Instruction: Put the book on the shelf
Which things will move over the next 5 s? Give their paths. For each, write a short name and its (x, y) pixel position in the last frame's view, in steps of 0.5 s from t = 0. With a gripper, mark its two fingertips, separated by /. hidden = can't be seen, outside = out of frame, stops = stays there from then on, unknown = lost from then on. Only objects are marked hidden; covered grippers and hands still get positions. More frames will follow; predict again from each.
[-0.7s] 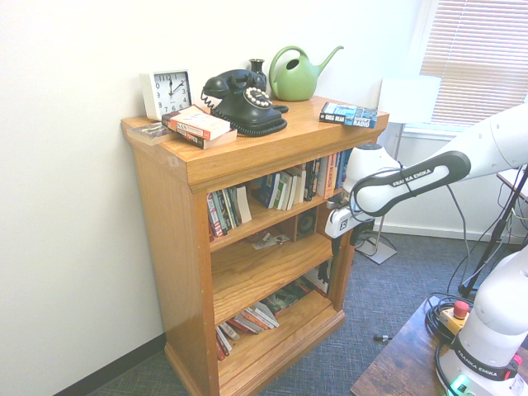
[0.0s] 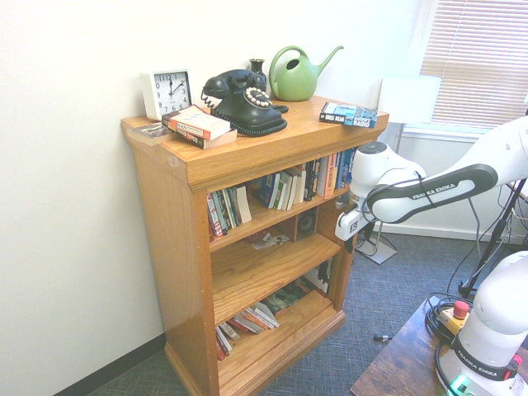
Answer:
blue Greg Bear paperback book: (348, 115) (348, 115) (348, 115) (348, 115) (348, 115) (348, 115) (348, 115) (349, 115) (349, 115) (347, 116) (354, 128)
robot gripper: (350, 252)/(363, 238) (380, 208)/(388, 188) (400, 164)/(404, 138) (389, 148)/(393, 121) (381, 138)/(385, 111) (372, 133)/(375, 105) (364, 131)/(366, 106) (365, 127)/(366, 108) (365, 124)/(366, 113) (362, 124)/(364, 113) (367, 137)/(370, 128)

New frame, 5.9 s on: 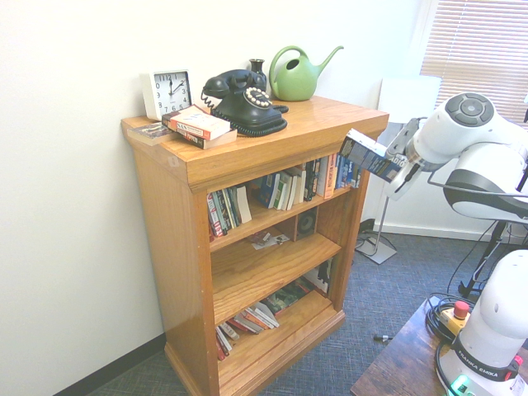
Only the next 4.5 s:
blue Greg Bear paperback book: (370, 156) (340, 185) (316, 196) (301, 197) (286, 198) (276, 199) (266, 199) (262, 199) (260, 198) (258, 197)
robot gripper: (380, 167)/(385, 161) (348, 195)/(354, 189) (325, 205)/(331, 200) (310, 205)/(316, 200) (295, 206)/(301, 201) (284, 207)/(289, 202) (272, 206)/(278, 201) (266, 206)/(272, 201) (262, 205)/(269, 200) (259, 204)/(266, 199)

